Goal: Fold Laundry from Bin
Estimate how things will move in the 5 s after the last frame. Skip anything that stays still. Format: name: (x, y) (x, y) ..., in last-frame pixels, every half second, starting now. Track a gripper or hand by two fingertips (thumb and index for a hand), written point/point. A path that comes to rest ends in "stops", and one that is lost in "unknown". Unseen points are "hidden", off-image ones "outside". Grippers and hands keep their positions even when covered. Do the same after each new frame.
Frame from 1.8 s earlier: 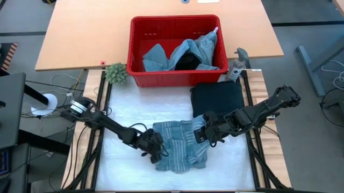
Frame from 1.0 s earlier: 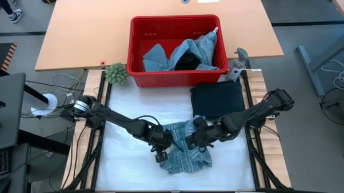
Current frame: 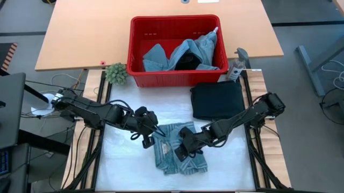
robot's left gripper: (158, 129)/(158, 129) (158, 128)/(158, 128) (161, 134)/(161, 134) (149, 140)/(149, 140) (145, 143)/(150, 144) (146, 142)/(152, 140) (156, 147)/(161, 145) (163, 144)/(163, 144) (171, 139)/(171, 139) (174, 133)/(174, 133) (179, 134)/(179, 134)
robot's right gripper: (177, 153)/(177, 153) (175, 151)/(177, 148) (177, 149)/(181, 145) (187, 149)/(191, 145) (187, 150)/(192, 145) (187, 150)/(192, 145) (187, 149)/(192, 144) (187, 149)/(193, 144) (190, 148)/(196, 144) (193, 148)/(200, 144) (204, 146)/(212, 143)

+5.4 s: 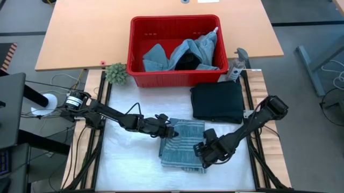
robot's left gripper: (179, 134)/(179, 134) (179, 134)/(179, 134) (179, 134)/(179, 134) (177, 134)/(177, 134) (180, 133)/(180, 133) (178, 133)/(178, 133) (178, 132)/(178, 132) (182, 137)/(182, 137) (184, 136)/(185, 137) (178, 131)/(182, 134) (172, 124)/(175, 126)
robot's right gripper: (200, 145)/(208, 142) (200, 146)/(208, 143) (202, 145)/(203, 145) (192, 143)/(192, 143) (197, 150)/(197, 149) (200, 154)/(204, 152) (197, 154)/(203, 151) (193, 146)/(197, 144) (199, 147)/(202, 146) stops

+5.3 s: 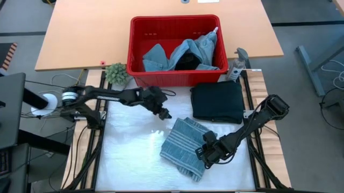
robot's left gripper: (169, 114)/(172, 117) (175, 126)/(175, 131) (182, 141)/(182, 147) (180, 145)/(181, 151) (180, 144)/(181, 150) (180, 144)/(181, 150) (181, 145)/(182, 151) (182, 142)/(184, 146) (184, 139)/(186, 142) (186, 137)/(187, 139) (186, 137)/(188, 139)
robot's right gripper: (204, 148)/(207, 147) (199, 147)/(202, 146) (193, 148)/(195, 146) (192, 154)/(193, 153) (195, 158)/(197, 158) (206, 168)/(212, 168) (197, 167)/(203, 166) (197, 160)/(202, 158) (220, 147)/(226, 144) (217, 159)/(223, 158) (209, 151)/(215, 150)

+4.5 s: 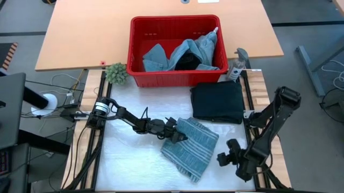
blue striped shorts: (190, 148) (190, 149) (187, 149) (187, 144) (189, 136) (199, 119) (207, 102) (200, 101) (189, 95) (189, 95) (208, 98)
robot's left gripper: (186, 137)/(187, 139) (186, 137)/(188, 139) (186, 136)/(188, 138) (186, 136)/(188, 138) (189, 133)/(190, 134) (196, 113)/(196, 111) (204, 102)/(203, 100) (197, 101)/(195, 98) (174, 91)/(173, 88) (164, 88)/(163, 85) (166, 89)/(165, 87)
robot's right gripper: (217, 159)/(223, 158) (209, 151)/(215, 150) (199, 151)/(205, 151) (200, 145)/(200, 145) (193, 124)/(194, 124) (199, 100)/(199, 100) (196, 84)/(196, 84) (190, 80)/(191, 80) (197, 79)/(197, 80) (193, 80)/(194, 80) (228, 91)/(229, 91)

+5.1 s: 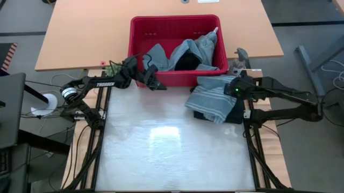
blue striped shorts: (213, 99) (219, 100) (221, 100) stops
light blue denim shirt: (184, 55) (184, 55) (184, 55) (184, 55) (184, 55) (184, 55) (184, 55) (184, 55) (184, 55) (183, 54) (175, 47)
black garment with print: (188, 62) (188, 62) (188, 62) (188, 62) (188, 62) (188, 62) (188, 62) (188, 62) (187, 62) (186, 59) (173, 40)
hand on the left: outside outside outside outside outside outside (162, 180)/(154, 144) (174, 171)/(161, 140) (182, 174)/(168, 147) (181, 168)/(162, 146) (160, 174)/(140, 157)
robot's left gripper: (167, 89)/(166, 86) (170, 90)/(169, 88) (170, 90)/(169, 88) (170, 91)/(169, 90) (168, 84)/(166, 82) (166, 56)/(159, 59) (176, 28)/(178, 31) (176, 35)/(180, 40) (183, 48)/(186, 54) (176, 48)/(177, 49) (166, 8)/(166, 8)
robot's right gripper: (233, 92)/(234, 93) (238, 94)/(243, 94) (234, 89)/(245, 88) (230, 102)/(231, 102) (223, 100)/(225, 100) (217, 75)/(219, 74) (226, 66)/(230, 64) (229, 61)/(234, 60) (226, 60)/(231, 59) (219, 65)/(223, 64) (216, 61)/(220, 60)

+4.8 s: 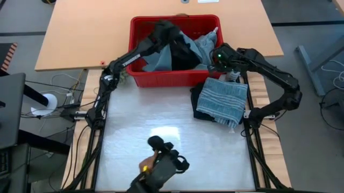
light blue denim shirt: (181, 52) (167, 39) (154, 45) (156, 46) (164, 45) (180, 39) (186, 66) (189, 102) (198, 130) (194, 130) (175, 115)
black garment with print: (183, 55) (159, 17) (152, 35) (156, 37) (165, 45) (181, 61) hidden hidden hidden (184, 70) hidden
hand on the left: (178, 165)/(156, 145) (132, 187)/(116, 174) (127, 189)/(110, 177) (128, 189)/(114, 177) (131, 184)/(114, 167) (137, 174)/(110, 145) outside outside outside outside outside
hand on the right: outside outside (195, 192)/(206, 178) (180, 184)/(194, 161) (186, 178)/(200, 153) (222, 174)/(230, 156) outside outside outside outside outside
robot's left gripper: (174, 29)/(174, 29) outside outside outside outside (147, 12)/(152, 20) outside/(146, 4) (129, 3)/(137, 11) (115, 29)/(121, 38) (121, 51)/(122, 59) (115, 59)/(118, 66)
robot's right gripper: (217, 66)/(221, 64) (207, 51)/(211, 49) (175, 54)/(180, 46) (167, 50)/(172, 42) (179, 28)/(179, 27) outside (231, 21)/(231, 20) (233, 68)/(233, 67) (214, 133)/(213, 132) (184, 136)/(183, 135) (146, 95)/(146, 94)

